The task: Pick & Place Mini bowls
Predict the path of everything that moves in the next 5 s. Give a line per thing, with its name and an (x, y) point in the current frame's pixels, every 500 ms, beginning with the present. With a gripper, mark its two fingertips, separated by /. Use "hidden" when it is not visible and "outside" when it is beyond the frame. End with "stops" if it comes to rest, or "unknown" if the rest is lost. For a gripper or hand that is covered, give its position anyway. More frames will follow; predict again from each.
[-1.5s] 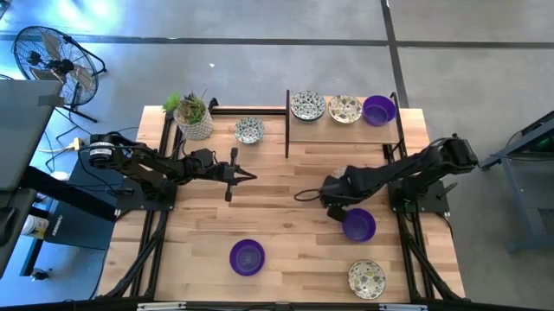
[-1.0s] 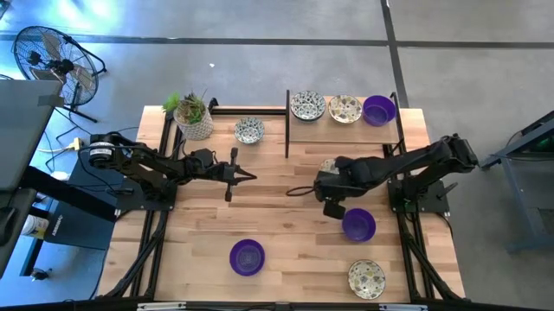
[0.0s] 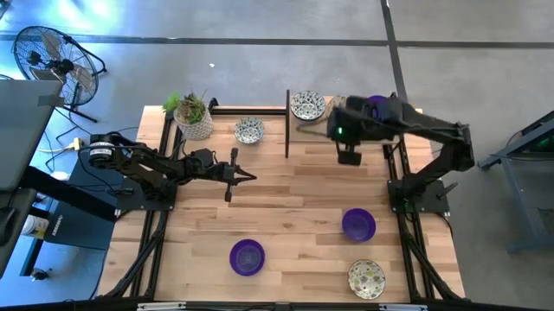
robot's right gripper: (343, 132)/(343, 131) (347, 117)/(347, 116) (345, 117)/(345, 117) (343, 119)/(343, 119) (344, 120)/(344, 119) (344, 121)/(344, 117) (345, 121)/(345, 119) (344, 120)/(344, 119) (342, 120)/(342, 120) (343, 120)/(343, 119) (344, 108)/(344, 107)

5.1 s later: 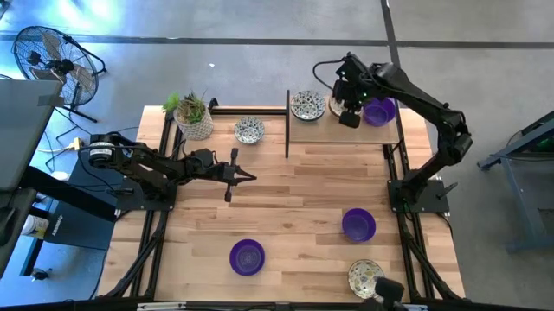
purple bowl: (358, 225) (358, 225) (358, 225) (358, 225) (358, 225) (358, 225) (358, 225) (358, 225) (358, 224) (355, 218) (346, 193)
robot's right gripper: (346, 105)/(346, 105) (340, 110)/(340, 110) (341, 116)/(341, 116) (342, 115)/(342, 115) (333, 133)/(333, 133) (338, 185)/(338, 185) (353, 218)/(354, 215) (350, 242)/(354, 233) (349, 240)/(353, 234) (347, 233)/(347, 233) (334, 221)/(334, 221)

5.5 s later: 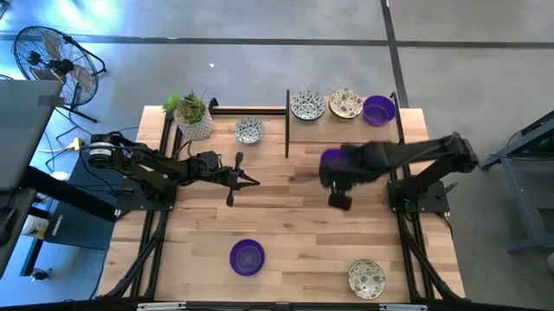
purple bowl: (336, 164) (347, 113) (371, 98) (376, 103) (379, 108) stops
robot's left gripper: (260, 184)/(260, 184) (260, 184)/(260, 184) (260, 185)/(260, 185) (260, 184)/(260, 184) (260, 184)/(260, 184) (260, 184)/(260, 184) (260, 184)/(260, 184) (260, 184)/(260, 184) (264, 187)/(264, 187) (263, 213)/(263, 213) (246, 238)/(245, 240)
robot's right gripper: (335, 179)/(335, 179) (344, 130)/(344, 130) (364, 106)/(364, 105) (383, 123)/(383, 123) (376, 117)/(376, 116) (375, 120)/(376, 118) (372, 124)/(374, 120) (367, 119)/(367, 119) (340, 150)/(340, 150) (335, 172)/(335, 172) (335, 175)/(335, 175)

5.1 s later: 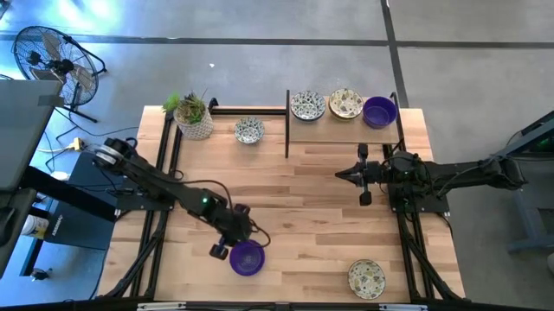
purple bowl: (247, 257) (247, 257) (237, 256) (274, 210) (288, 194) (284, 195) (282, 194) (282, 193) (284, 194) (285, 194) (293, 194)
robot's left gripper: (244, 240)/(241, 244) (244, 237)/(241, 246) (242, 240)/(242, 241) (279, 194)/(279, 194) (294, 181)/(294, 181) (291, 178)/(291, 178) (292, 180)/(291, 183) (287, 178)/(287, 179) (281, 181)/(281, 181) (266, 189)/(266, 189) (274, 193)/(274, 193)
robot's right gripper: (335, 175)/(335, 175) (335, 175)/(335, 175) (335, 175)/(335, 175) (335, 175)/(335, 175) (334, 185)/(334, 184) (332, 190)/(332, 188) (332, 190)/(332, 188) (332, 190)/(332, 188) (331, 187)/(331, 187) (324, 187)/(324, 187) (324, 185)/(324, 185)

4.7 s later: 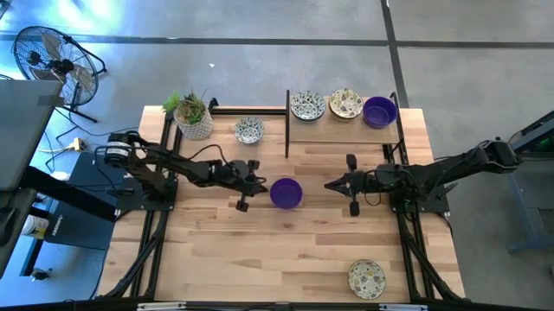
purple bowl: (286, 194) (299, 194) (301, 194) (301, 194) (301, 194) (301, 194) (301, 192) (309, 178) (318, 158) hidden hidden
robot's left gripper: (268, 191)/(268, 191) (278, 195)/(278, 195) (280, 192)/(280, 192) (269, 187)/(269, 187) (268, 187)/(268, 187) stops
robot's right gripper: (324, 186)/(324, 186) (324, 188)/(324, 188) (318, 193)/(318, 188) (310, 208)/(309, 199) (309, 209)/(308, 202) (308, 209)/(307, 204) (306, 207)/(306, 206) (307, 204)/(307, 204) (338, 146)/(338, 146) (371, 115)/(371, 115) (374, 117)/(374, 116)

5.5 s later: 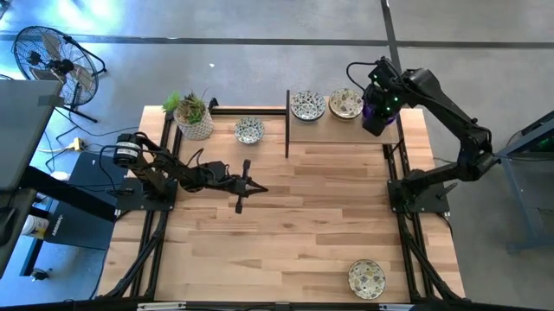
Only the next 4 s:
robot's left gripper: (268, 191)/(268, 191) (268, 191)/(268, 191) (268, 190)/(268, 190) (269, 182)/(269, 182) (265, 166)/(265, 166) (262, 158)/(261, 162) (251, 146)/(250, 157) (252, 141)/(250, 152) (248, 136)/(247, 146)
robot's right gripper: (373, 117)/(373, 117) (369, 119)/(372, 114) (367, 120)/(367, 120) (347, 141)/(347, 141) (343, 155)/(343, 155) (343, 163)/(343, 163) stops

